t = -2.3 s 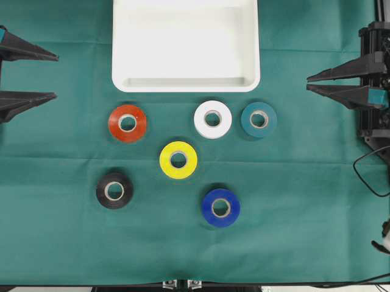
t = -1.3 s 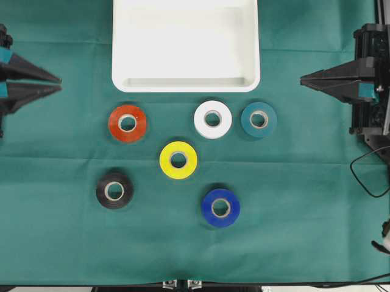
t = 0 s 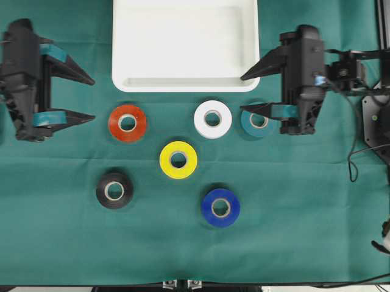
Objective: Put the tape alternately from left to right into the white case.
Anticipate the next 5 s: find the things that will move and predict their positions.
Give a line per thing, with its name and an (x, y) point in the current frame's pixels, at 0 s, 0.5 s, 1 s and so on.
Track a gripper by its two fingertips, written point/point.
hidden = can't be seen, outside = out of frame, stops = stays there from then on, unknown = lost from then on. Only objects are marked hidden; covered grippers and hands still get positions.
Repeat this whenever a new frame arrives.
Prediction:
robot's left gripper: (94, 86)/(93, 115) (103, 90)/(103, 118) stops
robot's right gripper: (244, 109)/(246, 76) (233, 112)/(235, 80) (227, 115)/(229, 83) (205, 132)/(206, 101) (187, 145)/(188, 115) (181, 148)/(182, 119) (181, 158)/(182, 129) (176, 159)/(178, 130) (176, 160)/(177, 132) (175, 157)/(176, 135) (174, 152)/(175, 140)

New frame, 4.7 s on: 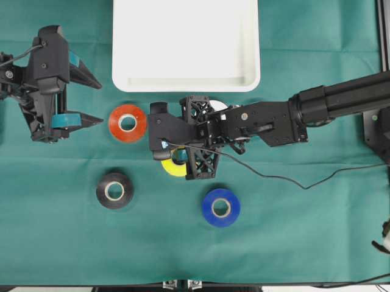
yellow tape roll: (179, 158) (179, 158) (172, 155) (182, 116) (211, 59) (223, 19) (226, 17) (226, 18) (226, 19) stops
robot's right gripper: (175, 152)/(175, 140) (174, 152)/(174, 140) (168, 148)/(169, 135) (177, 109)/(179, 96) (208, 51)/(213, 39) (223, 12)/(229, 2) (226, 9)/outside (226, 13)/outside (220, 16)/outside (215, 16)/outside (197, 58)/(207, 26)

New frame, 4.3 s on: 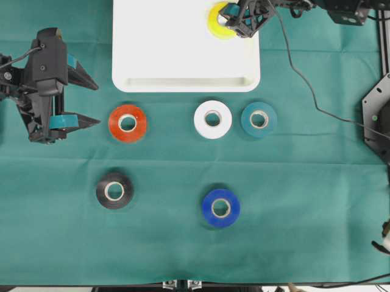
robot's left gripper: (99, 92)/(99, 118) (99, 92)/(99, 118) (99, 92)/(99, 118) (99, 92)/(99, 118) (99, 92)/(99, 118) (102, 103)/(102, 129) (116, 115)/(116, 140) (125, 119)/(126, 144) (126, 121)/(127, 145) (130, 124)/(130, 147) (133, 125)/(134, 148)
robot's right gripper: (220, 13)/outside (203, 41)/(215, 11) (193, 85)/(199, 52) (193, 120)/(194, 86) (195, 135)/(194, 100) (197, 135)/(196, 100) stops

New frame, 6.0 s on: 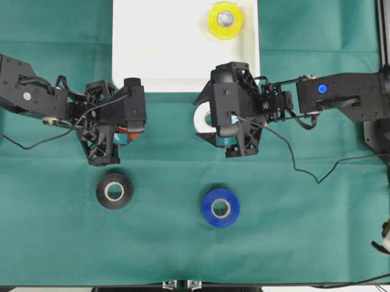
red tape roll: (126, 121) (122, 120) (123, 117) (131, 88) (137, 44) (137, 20) (133, 10) (138, 10) (145, 10) (148, 17) (147, 20)
robot's left gripper: (128, 134)/(128, 137) (128, 132)/(129, 135) (125, 132)/(125, 135) (138, 105)/(138, 108) (144, 57)/(144, 60) (142, 27)/(143, 30) (140, 22)/(141, 25) (150, 31)/(151, 34) (153, 20)/(153, 23) (155, 20)/(156, 25) outside/(157, 41)

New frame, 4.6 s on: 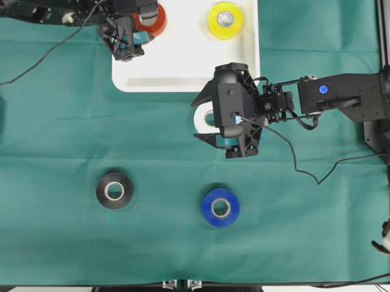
robot's left gripper: (152, 17)/(156, 30) outside/(157, 42) (144, 3)/(153, 46) (142, 30)/(146, 76) (140, 75)/(136, 121) (135, 98)/(130, 144) stops
robot's right gripper: (196, 138)/(195, 103) (197, 138)/(195, 103) (197, 138)/(195, 103) (197, 138)/(195, 103) (197, 138)/(195, 103) (197, 138)/(195, 103) (197, 138)/(195, 103) (197, 138)/(195, 103) (201, 160)/(196, 125) (220, 192)/(215, 158) (226, 199)/(221, 165)

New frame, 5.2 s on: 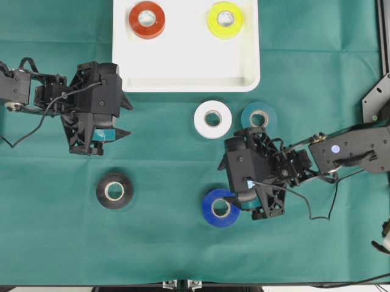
blue tape roll: (221, 208) (221, 208) (221, 208) (220, 208) (218, 208) (218, 189) (220, 137) (222, 85) (224, 51) (227, 54) (227, 55)
robot's right gripper: (226, 201)/(222, 167) (220, 210)/(217, 177) (218, 211)/(217, 179) (219, 209)/(219, 180) (216, 201)/(215, 189) (215, 183)/(215, 170) (208, 133)/(209, 119) (217, 77)/(220, 65) (226, 39)/(231, 28) (227, 47)/(231, 37) (228, 47)/(232, 37)

